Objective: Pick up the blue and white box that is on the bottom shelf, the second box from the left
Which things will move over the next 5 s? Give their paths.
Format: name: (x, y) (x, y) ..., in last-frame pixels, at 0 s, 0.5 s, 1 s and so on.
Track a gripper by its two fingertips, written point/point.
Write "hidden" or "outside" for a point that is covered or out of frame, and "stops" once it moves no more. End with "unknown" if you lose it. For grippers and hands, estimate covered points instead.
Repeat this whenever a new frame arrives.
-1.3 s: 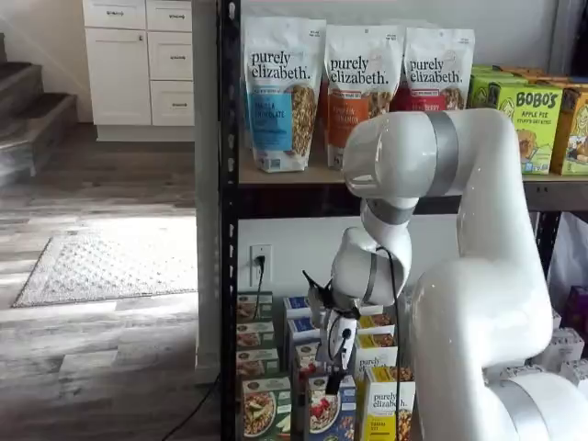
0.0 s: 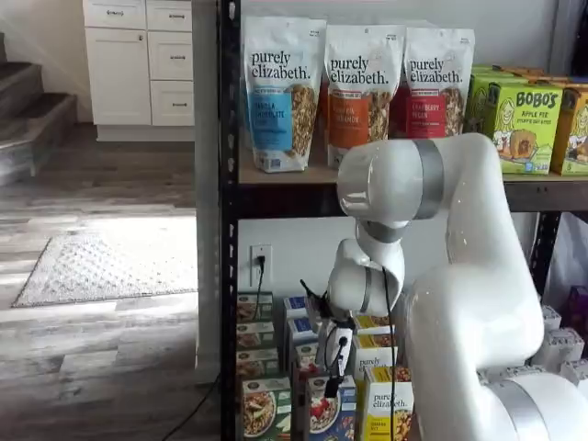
blue and white cereal box: (331, 412) (331, 412) (331, 412) (331, 412) (331, 412) (331, 412) (332, 413) (334, 416) (338, 421) (340, 421) (339, 407)
robot gripper: (330, 398)/(334, 381) (328, 401)/(332, 385) (331, 406)/(330, 388) (333, 410)/(329, 391) (332, 413)/(328, 395) (331, 413)/(329, 399) (332, 413)/(330, 399) (334, 416)/(333, 402) (337, 422)/(336, 407) (339, 422)/(339, 407) (337, 407)/(337, 393)

